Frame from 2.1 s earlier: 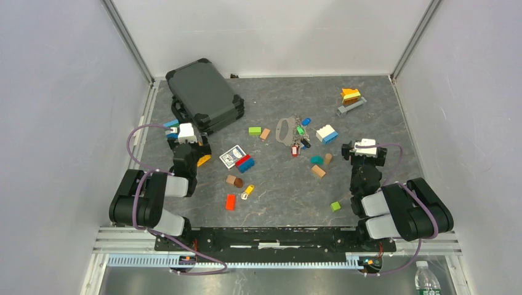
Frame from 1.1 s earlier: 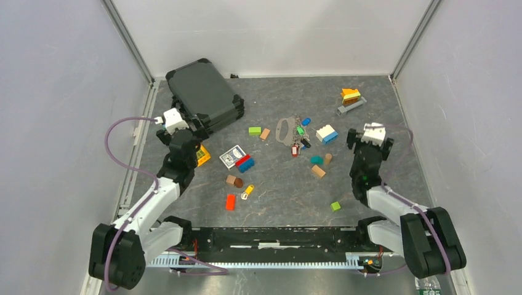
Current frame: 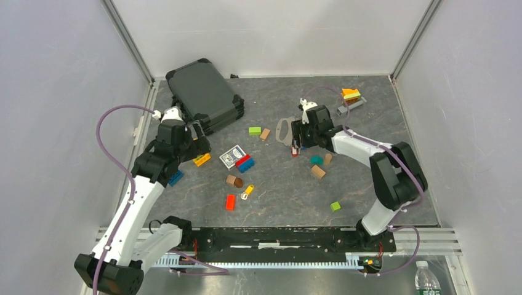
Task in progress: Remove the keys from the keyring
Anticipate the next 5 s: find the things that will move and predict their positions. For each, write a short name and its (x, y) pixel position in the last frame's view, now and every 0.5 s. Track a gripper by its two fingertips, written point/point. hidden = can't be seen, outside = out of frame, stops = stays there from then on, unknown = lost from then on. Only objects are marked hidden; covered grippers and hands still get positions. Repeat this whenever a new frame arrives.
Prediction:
metal keyring plate with tagged keys: (292, 134) (291, 134) (293, 135) (298, 137) (292, 145) (287, 156) (288, 167) (277, 181) (274, 188) (275, 191) (277, 193)
key with blue label tag: hidden hidden hidden (301, 144) (296, 167) (296, 168) (296, 168) hidden hidden hidden (296, 168)
robot's left gripper: (185, 151)/(207, 143) (189, 152)/(211, 144) (194, 151)/(215, 144) (221, 146)/(241, 146) (243, 148)/(261, 160) (259, 157)/(271, 180) (267, 161)/(276, 185) (269, 161)/(278, 187) (277, 174)/(281, 197) (281, 183)/(282, 194) (277, 190)/(277, 190)
robot's right gripper: (295, 143)/(309, 140) (293, 146)/(300, 145) (298, 146)/(298, 146) (295, 130)/(295, 130) (297, 131)/(297, 131) (294, 145)/(294, 145) (290, 159)/(290, 159) (282, 176)/(282, 176) (280, 179)/(280, 179) stops

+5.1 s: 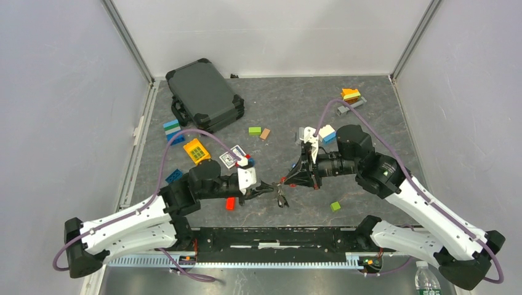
metal keyring plate with tagged keys: (278, 193) (257, 196) (244, 202) (245, 199) (249, 201) (253, 202) (257, 198) (260, 197) (258, 196) hidden hidden
robot's left gripper: (273, 189)/(273, 189) (264, 196)/(264, 196) (246, 197)/(246, 197) (251, 196)/(251, 196) (257, 197)/(257, 197) (256, 196)/(256, 196) (260, 192)/(260, 192) (259, 194)/(259, 194) (257, 193)/(257, 193) (242, 194)/(242, 194) (248, 176)/(248, 176)
robot's right gripper: (284, 180)/(284, 180) (290, 181)/(295, 169) (286, 191)/(290, 175) (282, 198)/(281, 181) (268, 193)/(268, 188) (265, 189)/(265, 189) (270, 184)/(270, 184) (276, 178)/(276, 178) (279, 173)/(283, 165) (283, 175)/(291, 159) (276, 192)/(280, 172)

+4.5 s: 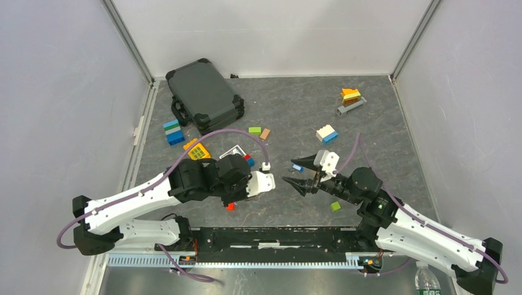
metal keyring plate with tagged keys: hidden hidden hidden hidden hidden hidden hidden hidden (285, 167) (284, 157) (284, 152)
robot's left gripper: (242, 194)/(242, 194) (249, 175)/(249, 175) (252, 176)/(252, 176) (252, 176)/(252, 176) (252, 177)/(252, 177) (253, 177)/(253, 177) (252, 176)/(252, 176) (251, 175)/(251, 175) (254, 169)/(254, 169) (263, 163)/(263, 164) (258, 162)/(269, 187)
robot's right gripper: (282, 177)/(290, 161) (275, 192)/(280, 171) (269, 188)/(273, 170) (263, 188)/(266, 174) (260, 186)/(263, 176) (259, 184)/(261, 175) (260, 180)/(260, 178) (263, 175)/(263, 175) (270, 158)/(270, 158) (279, 148)/(279, 148) (295, 128)/(295, 128)

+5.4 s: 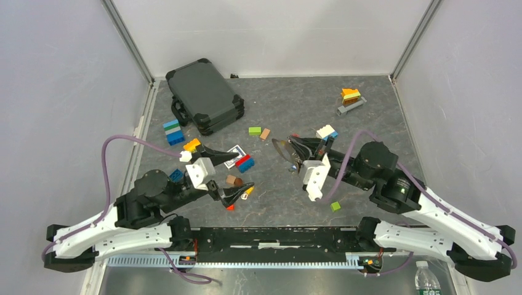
metal keyring plate with tagged keys: (286, 152) (259, 164) hidden (295, 174) (300, 162) (301, 151) (290, 155) (275, 168) (268, 178) (266, 180) (263, 167)
robot's left gripper: (241, 155)/(255, 181) (214, 150)/(232, 171) (196, 152)/(215, 169) (190, 153)/(208, 167) (188, 153)/(206, 167) (189, 152)/(210, 168) (193, 152)/(213, 168) (203, 153)/(221, 172) (223, 157)/(237, 179) (233, 158)/(246, 182) (242, 158)/(254, 183)
robot's right gripper: (288, 138)/(288, 138) (268, 157)/(268, 157) (306, 148)/(306, 148) (301, 160)/(301, 160) (308, 151)/(308, 151) (317, 122)/(317, 122) (295, 128)/(295, 128) (271, 153)/(271, 153) (266, 162)/(266, 162) (267, 156)/(267, 156) (267, 136)/(267, 136)

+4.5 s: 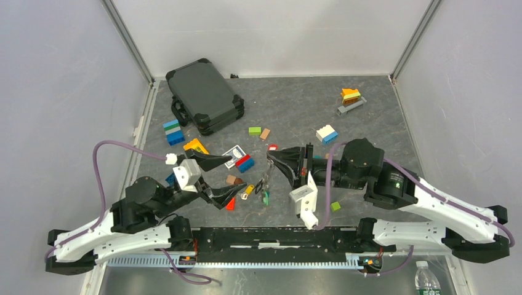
metal keyring plate with tagged keys: (266, 178) (263, 166) (271, 157) (269, 169) (268, 175) (270, 177) (273, 181) (274, 183) stops
robot's left gripper: (234, 158)/(247, 182) (242, 158)/(254, 183) (246, 156)/(259, 180) (252, 144)/(267, 174) (272, 151)/(282, 173) (278, 164)/(281, 173) (279, 174)/(279, 175) (276, 181)/(276, 181) (276, 182)/(276, 183) stops
robot's right gripper: (267, 154)/(267, 154) (267, 135)/(267, 135) (273, 132)/(273, 132) (269, 146)/(269, 146) (265, 152)/(265, 152) (269, 153)/(269, 153) (271, 153)/(271, 153) (276, 158)/(276, 158) stops

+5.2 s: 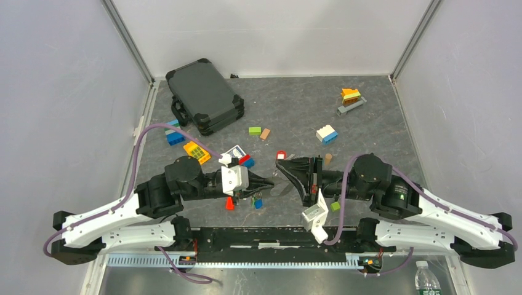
metal keyring plate with tagged keys: (272, 185) (273, 185) (269, 186) (265, 186) (263, 186) (262, 185) (261, 184) (260, 182) (250, 169) (241, 156) (234, 149)
robot's left gripper: (274, 184)/(274, 185) (274, 185)/(274, 185) (271, 188)/(271, 188) (266, 188)/(266, 188) (266, 188)/(266, 189) (262, 187)/(262, 188) (262, 187)/(262, 187) (263, 185)/(263, 186) (260, 178)/(260, 178) (239, 154)/(239, 154) (241, 142)/(241, 142)
robot's right gripper: (276, 161)/(276, 161) (279, 164)/(279, 164) (278, 170)/(278, 170) (277, 178)/(277, 178) (274, 180)/(274, 180) (272, 176)/(272, 176) (272, 173)/(272, 173) (273, 176)/(273, 176) (279, 178)/(280, 177) (290, 172)/(291, 170) (281, 170)/(286, 159)

